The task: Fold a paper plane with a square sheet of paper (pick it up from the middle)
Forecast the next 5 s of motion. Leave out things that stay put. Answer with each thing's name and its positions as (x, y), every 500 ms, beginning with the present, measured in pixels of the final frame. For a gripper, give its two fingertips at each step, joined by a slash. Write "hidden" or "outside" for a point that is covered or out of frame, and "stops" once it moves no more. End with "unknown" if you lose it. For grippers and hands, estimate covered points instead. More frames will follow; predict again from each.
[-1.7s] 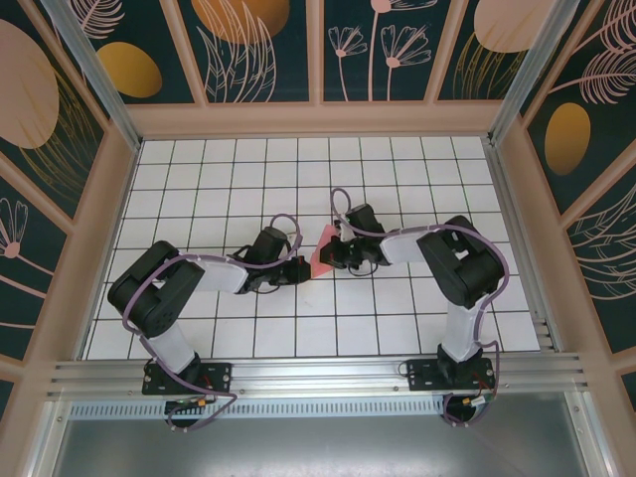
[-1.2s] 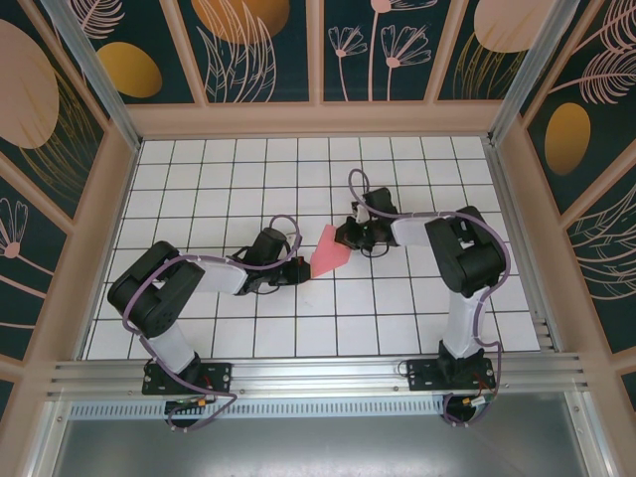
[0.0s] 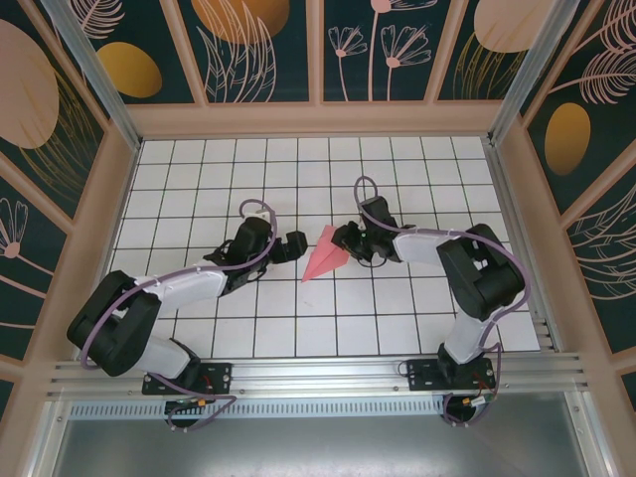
pink folded paper: (327, 252) (327, 252) (327, 252) (326, 250) (323, 244) (319, 234) (314, 224) (298, 231) (282, 239) (273, 243) (273, 243)
robot's left gripper: (272, 245)/(301, 239) (267, 244)/(295, 237) (268, 245)/(296, 237) (270, 246)/(297, 238) (281, 248)/(301, 238) (299, 238)/(309, 231) (307, 232)/(308, 231) (289, 225)/(290, 225) (268, 233)/(269, 233) (277, 243)/(304, 239) (247, 240)/(277, 225)
robot's right gripper: (334, 241)/(342, 246) (327, 241)/(333, 246) (333, 240)/(341, 246) (322, 241)/(327, 245) (321, 234)/(321, 234) (316, 221)/(317, 221) (312, 222)/(312, 222) (333, 212)/(347, 221) (368, 213)/(388, 225) (374, 218)/(394, 227) (343, 235)/(363, 239)

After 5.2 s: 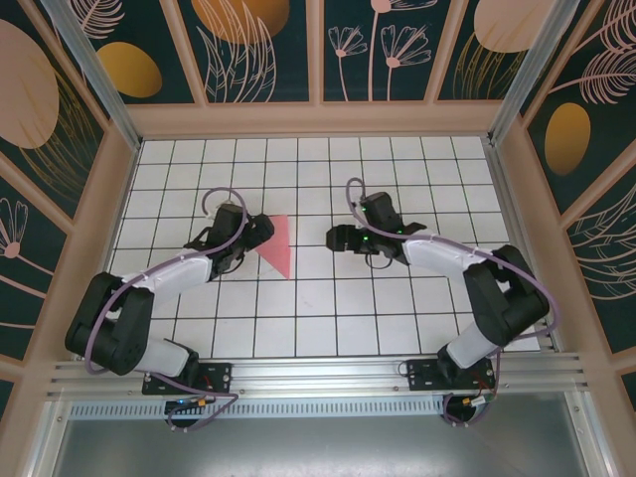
pink folded paper: (273, 243) (273, 243) (278, 247) (302, 249) (311, 249) stops
robot's left gripper: (238, 241)/(265, 225) (220, 239)/(242, 218) (226, 235)/(248, 217) (232, 230)/(253, 213) (246, 240)/(265, 224) (268, 255)/(286, 240) (286, 268)/(301, 254) (295, 264)/(307, 253) (299, 263)/(309, 254) (306, 257)/(309, 254) (308, 254)/(309, 253)
robot's right gripper: (329, 241)/(350, 242) (267, 246)/(278, 246) (274, 259)/(285, 257) (310, 252)/(321, 251) (313, 248)/(324, 251) (318, 255)/(328, 258) (321, 253)/(329, 258) (322, 253)/(330, 258) (323, 253)/(331, 258) (324, 254)/(335, 260) (327, 255)/(344, 251)

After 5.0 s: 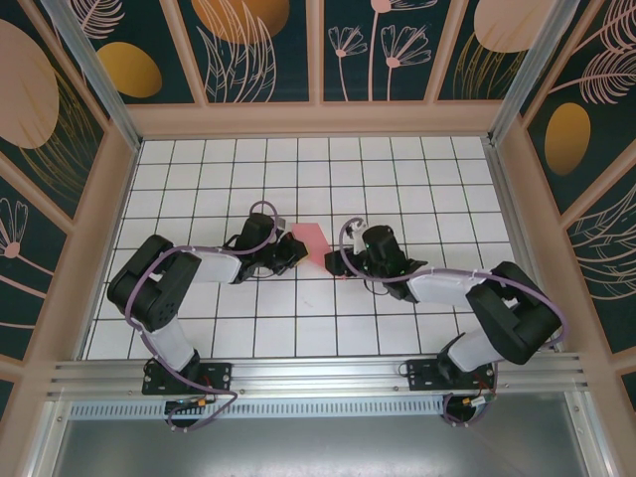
pink folded paper: (314, 247) (312, 247) (309, 248) (305, 250) (302, 250) (299, 250) (298, 250) (298, 250) (301, 251) (304, 251) (306, 251)
robot's left gripper: (308, 254)/(309, 253) (307, 252)/(308, 251) (306, 254)/(307, 253) (304, 248)/(310, 242) (274, 227)/(284, 217) (267, 246)/(278, 236) (274, 248)/(283, 241) (288, 251)/(294, 247) (292, 251)/(297, 247) stops
robot's right gripper: (327, 256)/(344, 251) (320, 272)/(331, 260) (313, 264)/(318, 257) (314, 260)/(314, 259) (309, 262)/(309, 262) (300, 260)/(300, 260) (300, 259)/(300, 259) (302, 256)/(302, 256) (305, 259)/(306, 259) stops

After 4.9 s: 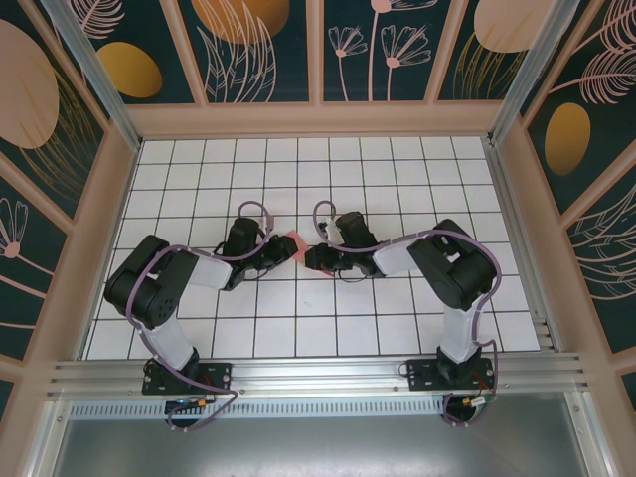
robot's left gripper: (295, 249)/(299, 246) (294, 249)/(298, 246) (294, 249)/(298, 247) (294, 248)/(299, 246) (289, 233)/(295, 230) (288, 246)/(294, 243) (294, 250)/(299, 247) (297, 252)/(302, 250) (300, 257)/(304, 255) stops

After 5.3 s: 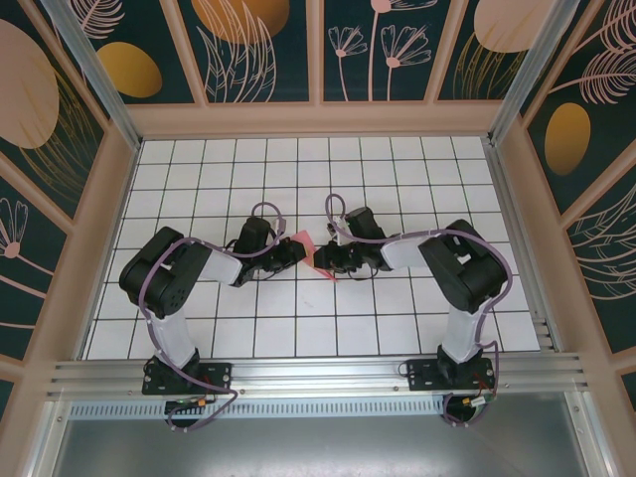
robot's right gripper: (312, 264)/(317, 265) (316, 270)/(322, 268) (319, 269)/(321, 268) (324, 270)/(324, 270) (324, 267)/(324, 267) (325, 270)/(325, 270) (324, 270)/(324, 270) (323, 269)/(324, 269) (323, 268)/(326, 268) (328, 269)/(328, 269) (329, 274)/(330, 274)

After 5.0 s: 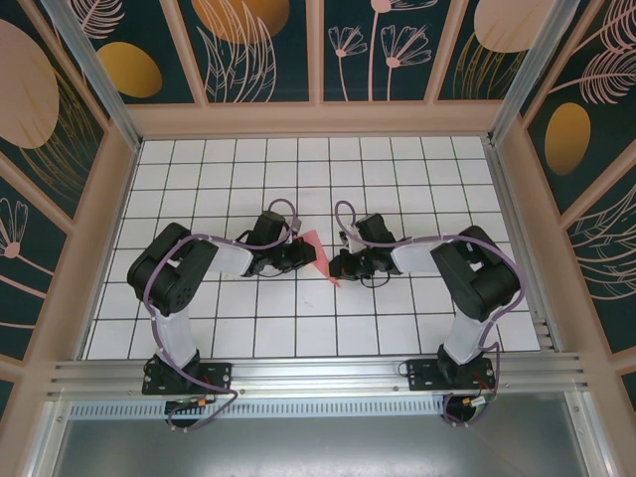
robot's right gripper: (329, 274)/(330, 274) (334, 282)/(335, 282) (334, 271)/(337, 272) (318, 270)/(318, 270) (321, 274)/(322, 274) (332, 281)/(332, 281) (341, 284)/(341, 284) (325, 274)/(325, 274) (335, 287)/(336, 287) (337, 279)/(337, 279) (327, 271)/(327, 271)

